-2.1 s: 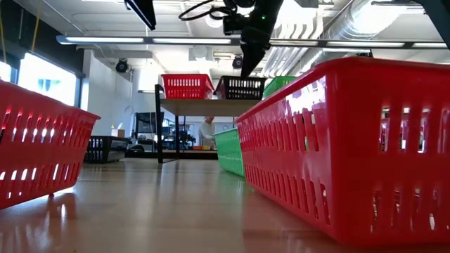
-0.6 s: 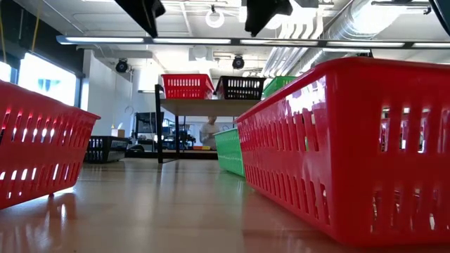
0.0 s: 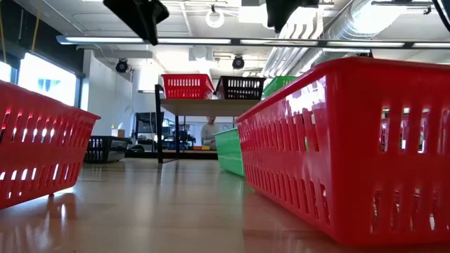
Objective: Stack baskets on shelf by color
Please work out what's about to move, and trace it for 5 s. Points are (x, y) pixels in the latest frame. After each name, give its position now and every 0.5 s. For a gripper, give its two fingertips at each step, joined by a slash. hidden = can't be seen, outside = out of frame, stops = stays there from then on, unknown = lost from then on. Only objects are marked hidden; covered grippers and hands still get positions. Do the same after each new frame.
green plastic basket: (259, 150) (259, 150) (259, 150) (259, 150) (258, 150) (266, 148) (271, 140) (256, 112) (258, 44) (268, 7) (286, 34)
robot's left gripper: (157, 47)/(149, 43) (136, 38)/(128, 34) (136, 33)/(129, 30) (137, 33)/(129, 30) (137, 33)/(130, 30) (137, 33)/(130, 30) (137, 33)/(130, 30) (137, 33)/(130, 30) (137, 33)/(131, 29) (137, 34)/(135, 31) (136, 36)/(138, 31)
robot's right gripper: (271, 28)/(276, 31) (284, 20)/(290, 25) (284, 37)/(283, 45) (283, 97)/(281, 100) (297, 132)/(294, 133) (286, 142)/(285, 143) (282, 146)/(282, 146) (264, 91)/(264, 91) (266, 20)/(266, 20) outside (298, 31)/(298, 31)

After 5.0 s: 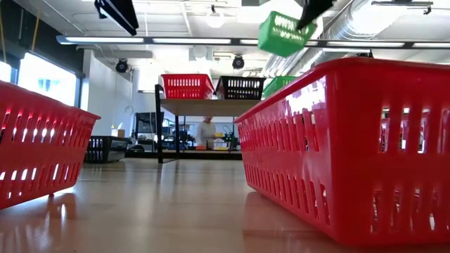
green plastic basket: (286, 34) (288, 55) (290, 70) (291, 75) (291, 81) (290, 86) stops
black plastic basket: (99, 149) (99, 149) (99, 149) (99, 149) (99, 149) (99, 149) (99, 149) (99, 149) (99, 149) (94, 148) (89, 146)
robot's left gripper: (136, 36)/(138, 31) (135, 36)/(139, 31) (135, 36)/(139, 31) (135, 36)/(138, 30) (135, 36)/(138, 30) (122, 41)/(123, 36) (96, 81)/(93, 79) (94, 111)/(90, 114) (90, 124)/(87, 129) (83, 137)/(79, 143) (77, 144)/(77, 145)
robot's right gripper: (298, 31)/(298, 31) (300, 57)/(300, 57) (303, 64)/(303, 64) (302, 67)/(302, 67) (302, 67)/(301, 66) (295, 47)/(295, 47) (292, 38)/(292, 39) stops

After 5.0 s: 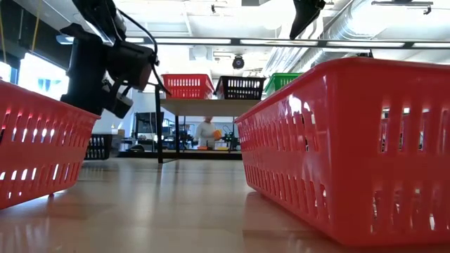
black plastic basket: (89, 146) (91, 120) (100, 82) (117, 43) (150, 25) (179, 12) (192, 21) (191, 26) (186, 36) (191, 38) (195, 39)
robot's left gripper: (77, 144)/(77, 145) (81, 121)/(81, 121) (92, 79)/(92, 79) (111, 39)/(111, 39) (141, 8)/(141, 8) (175, 10)/(175, 10) (186, 21)/(186, 21) (176, 30)/(176, 30) (168, 42)/(168, 42) (170, 48)/(170, 48) (177, 45)/(177, 45)
robot's right gripper: (291, 38)/(291, 39) (290, 38)/(291, 39) (290, 38)/(291, 39) (290, 38)/(292, 39) (288, 36)/(292, 38) (285, 26)/(290, 28) (280, 13)/(285, 17) outside/(259, 2) (233, 8)/(238, 15) (229, 6)/(234, 13) (226, 18)/(232, 25)

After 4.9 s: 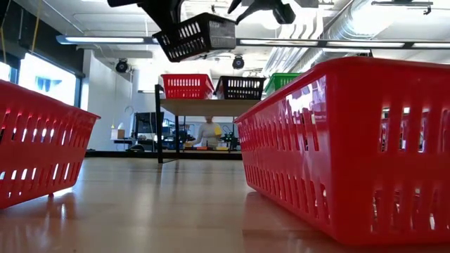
black plastic basket: (195, 38) (196, 43) (197, 47) (198, 46) (206, 53) (219, 42) (232, 31) (243, 24) (243, 38) (242, 57) (243, 68)
robot's left gripper: (176, 46)/(176, 46) (177, 45)/(177, 45) (178, 44)/(178, 44) (180, 44)/(178, 45) (182, 32)/(173, 38) (189, 0)/(182, 3) (178, 3)/(176, 5) (164, 22)/(165, 25) (159, 33)/(162, 33) stops
robot's right gripper: (229, 15)/(234, 21) (222, 34)/(228, 40) (225, 45)/(226, 46) (227, 51)/(227, 51) (231, 56)/(231, 56) (244, 41)/(244, 41) (251, 25)/(251, 25) (263, 21)/(263, 21) (255, 34)/(255, 34) (255, 55)/(255, 55) (257, 63)/(257, 63)

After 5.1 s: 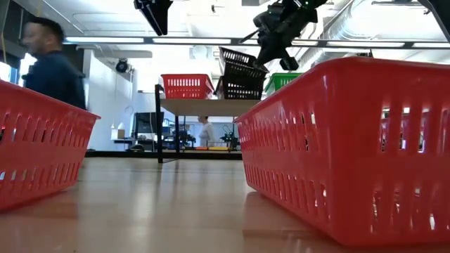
black plastic basket: (243, 68) (246, 73) (247, 83) stops
robot's left gripper: (158, 33)/(163, 34) (158, 33)/(163, 34) (158, 33)/(163, 34) (160, 33)/(165, 32) (154, 19)/(155, 14) (129, 34)/(125, 25) (89, 47)/(91, 34) (20, 27)/(35, 8) outside outside outside
robot's right gripper: (257, 63)/(257, 63) (260, 66)/(260, 66) (257, 64)/(261, 68) (256, 42)/(260, 48) (266, 38)/(269, 43) (259, 24)/(264, 30) (259, 15)/(264, 22) stops

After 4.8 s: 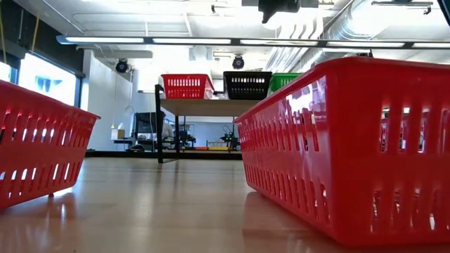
red plastic basket: (25, 143) (25, 143) (34, 132) (49, 115) (65, 97) (117, 59) (169, 21) (180, 34) (186, 55) (188, 68) (190, 76)
robot's left gripper: outside outside outside outside (0, 91)/outside (126, 25)/(126, 25) (163, 10)/(163, 10) (176, 25)/(176, 25) (182, 49)/(182, 49) (182, 63)/(182, 63) (184, 73)/(184, 73)
robot's right gripper: (261, 13)/(264, 20) (261, 13)/(263, 20) (261, 13)/(263, 20) (261, 13)/(263, 20) (262, 11)/(264, 18) outside outside/(260, 3) outside/(261, 6) stops

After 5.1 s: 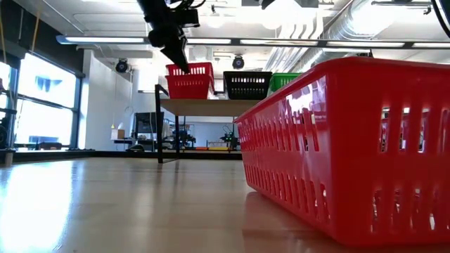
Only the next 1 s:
robot's left gripper: (186, 72)/(186, 72) (186, 65)/(185, 66) (180, 40)/(180, 37)
robot's right gripper: (257, 1)/(262, 7) outside outside

